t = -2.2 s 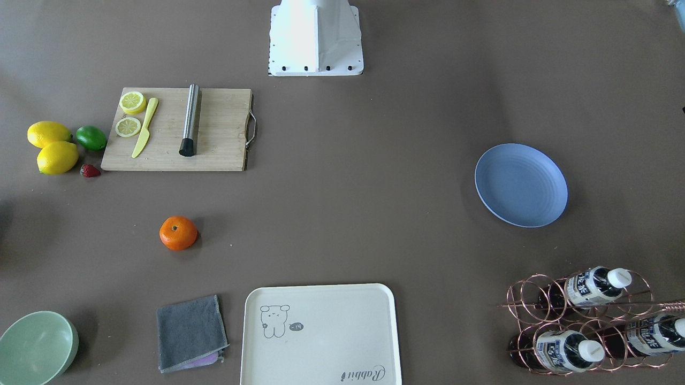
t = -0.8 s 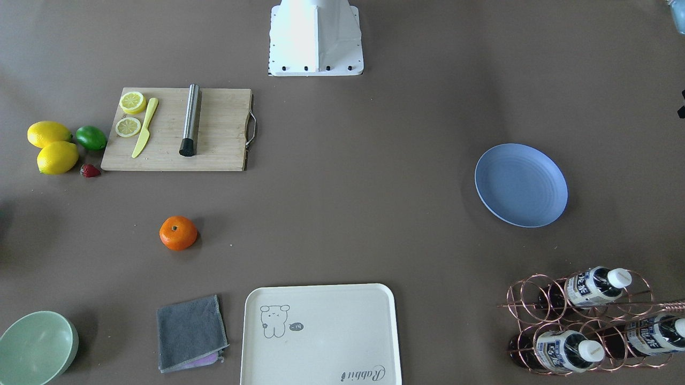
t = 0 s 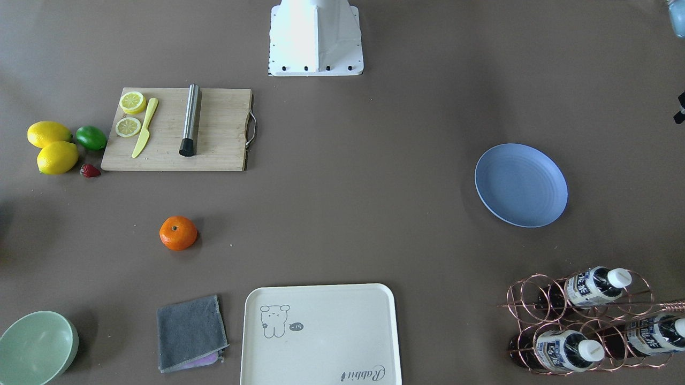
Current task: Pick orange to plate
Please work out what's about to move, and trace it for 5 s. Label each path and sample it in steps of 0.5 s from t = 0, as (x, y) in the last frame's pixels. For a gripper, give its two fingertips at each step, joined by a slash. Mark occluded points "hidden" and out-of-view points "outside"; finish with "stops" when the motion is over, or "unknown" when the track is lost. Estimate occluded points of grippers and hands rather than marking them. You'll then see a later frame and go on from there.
blue plate: (521, 185) (521, 185) (521, 185) (520, 185) (514, 186) (508, 187) (472, 180) (396, 162) (332, 147) (322, 143) (313, 139)
robot's left gripper: outside/(679, 120) (668, 155)/(629, 149) (595, 181)/(562, 173) (577, 191)/(547, 183) (567, 193)/(542, 187) (555, 192)/(551, 191) (532, 193)/(530, 193) (451, 173)/(450, 173) (370, 140)/(368, 140) (355, 137)/(353, 137) (352, 136)/(350, 136)
robot's right gripper: outside outside outside outside outside outside outside outside (71, 189)/(26, 201) (152, 211)/(110, 221) (184, 218)/(143, 226)

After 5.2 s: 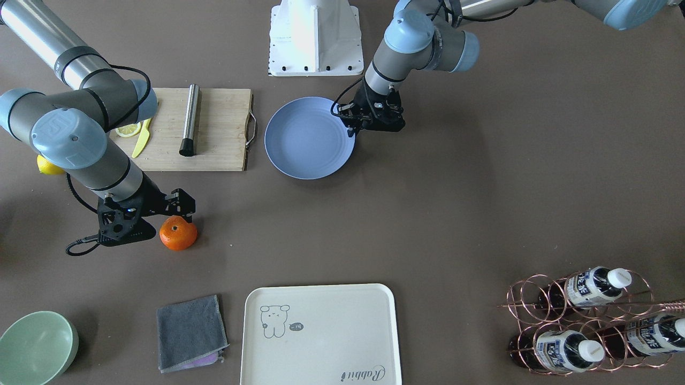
orange: (178, 233) (178, 233) (181, 231) (219, 190) (265, 140) (288, 131) (303, 127) (305, 128) stops
robot's left gripper: (352, 136)/(350, 136) (363, 135)/(339, 134) (367, 136)/(338, 135) (381, 141)/(351, 140) (434, 157)/(400, 154) (448, 164)/(414, 161) (449, 164)/(414, 161) (449, 164)/(414, 161) (449, 164)/(414, 161) (471, 169)/(435, 167) (565, 169)/(525, 163)
robot's right gripper: (189, 220)/(148, 227) (197, 225)/(157, 232) (196, 226)/(164, 231) (226, 193)/(194, 196) (283, 136)/(254, 137) (313, 123)/(286, 123) (317, 124)/(290, 124) (319, 127)/(292, 127) (327, 127)/(293, 128) (303, 129)/(266, 130) (199, 144)/(156, 148)

